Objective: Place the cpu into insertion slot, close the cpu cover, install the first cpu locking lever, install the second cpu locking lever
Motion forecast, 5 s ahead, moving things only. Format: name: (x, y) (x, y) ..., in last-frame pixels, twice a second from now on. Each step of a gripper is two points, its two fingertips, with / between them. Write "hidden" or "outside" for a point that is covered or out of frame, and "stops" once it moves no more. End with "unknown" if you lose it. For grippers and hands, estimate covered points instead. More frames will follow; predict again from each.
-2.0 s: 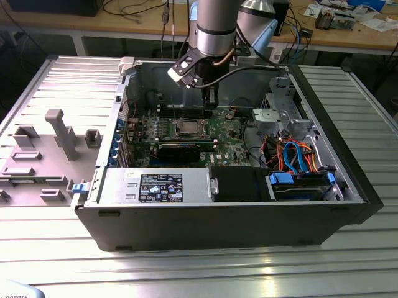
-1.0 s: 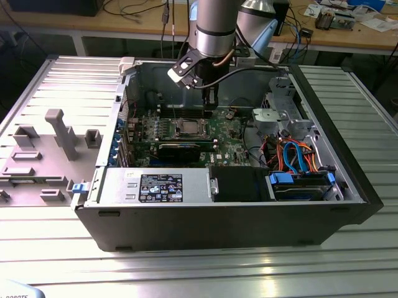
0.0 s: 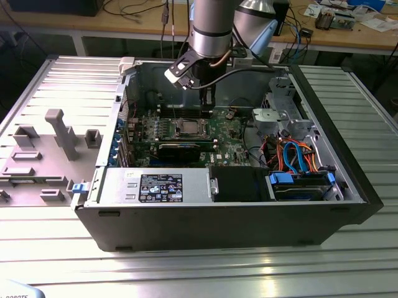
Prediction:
metal CPU locking lever: (203, 124) (200, 124) (198, 124) (198, 124) (197, 125) (195, 125) (192, 128) (190, 130) stops
gripper: (204, 117)/(204, 117) (197, 117)/(197, 117) (193, 118)/(193, 118) (193, 118)/(193, 118) (192, 118)/(192, 118) (189, 119)/(189, 119) (182, 123)/(182, 123) (182, 125)/(182, 125) stops

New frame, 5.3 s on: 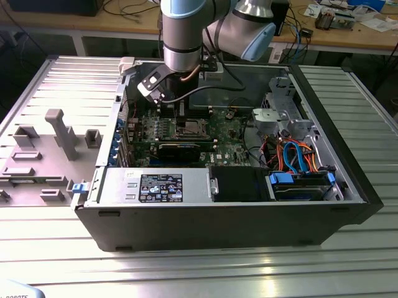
gripper: (181, 126)/(181, 126) (187, 126)/(187, 126) (188, 126)/(188, 126) (188, 126)/(188, 126) (188, 126)/(188, 126) (190, 126)/(190, 126) stops

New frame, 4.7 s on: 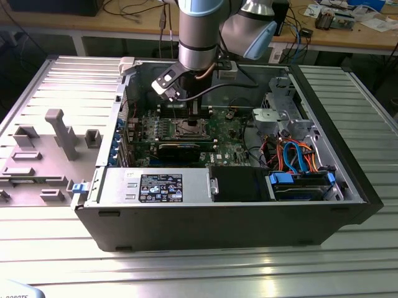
gripper: (192, 125)/(192, 125) (192, 124)/(192, 124) (192, 124)/(192, 124) (192, 124)/(192, 124) (192, 124)/(192, 124) (192, 123)/(192, 123) (192, 122)/(192, 122) (192, 122)/(192, 122) (192, 120)/(192, 120) (192, 118)/(192, 118) (193, 116)/(193, 116)

